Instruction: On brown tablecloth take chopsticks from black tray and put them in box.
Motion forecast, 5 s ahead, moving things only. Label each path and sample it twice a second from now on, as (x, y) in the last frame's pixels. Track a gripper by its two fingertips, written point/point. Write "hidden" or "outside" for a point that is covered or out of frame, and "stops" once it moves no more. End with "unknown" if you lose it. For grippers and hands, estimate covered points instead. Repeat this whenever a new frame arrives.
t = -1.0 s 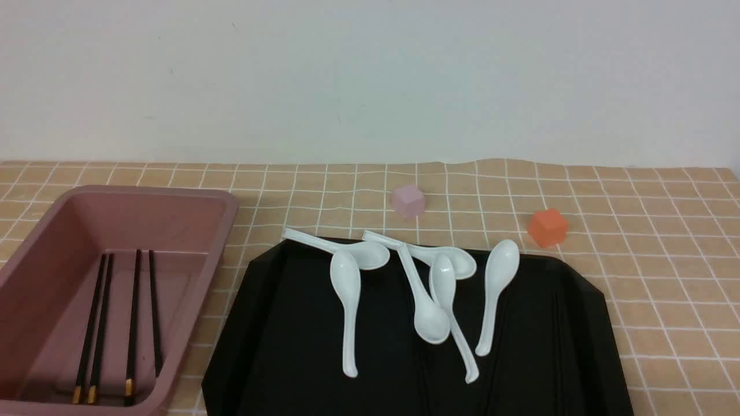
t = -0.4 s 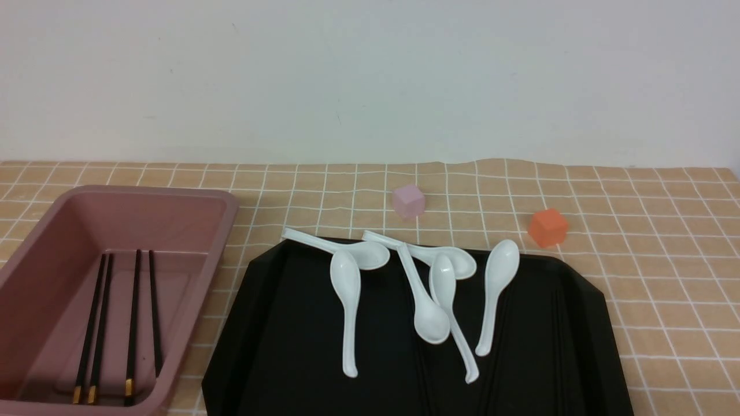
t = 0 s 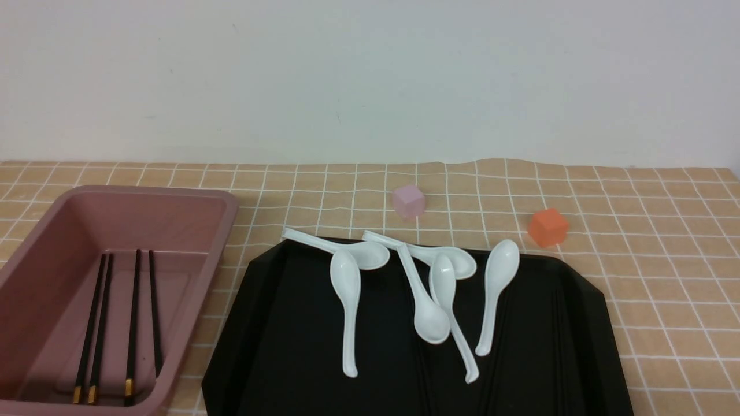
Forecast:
black chopstick with gold band: (420, 341) (420, 341) (420, 341) (420, 341) hidden hidden hidden hidden hidden hidden (421, 261)
white plastic spoon: (423, 297) (423, 297) (423, 297) (423, 297) hidden hidden hidden hidden (423, 297) hidden (520, 293)
robot's left gripper: outside outside (56, 380)/(56, 380) outside outside (427, 356)/(436, 357) (420, 380)/(456, 379) (411, 401)/(445, 400) (422, 413)/(452, 412) (437, 415)/outside (423, 289)/(437, 288)

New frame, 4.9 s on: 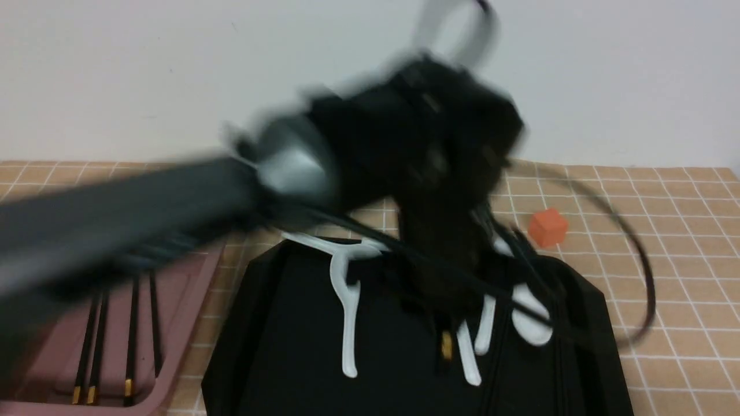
black chopstick with gold band: (456, 270) (199, 199) (95, 261) (119, 329) stops
white plastic spoon: (519, 294) (528, 287) (541, 290) (528, 287) (534, 288) stops
robot's left gripper: (437, 319)/(451, 319) (176, 257)/(190, 255) (87, 309)/(100, 307) (83, 322)/(115, 315) (51, 306)/(51, 306) (31, 327)/(31, 327) (28, 348)/(28, 348) outside outside stops

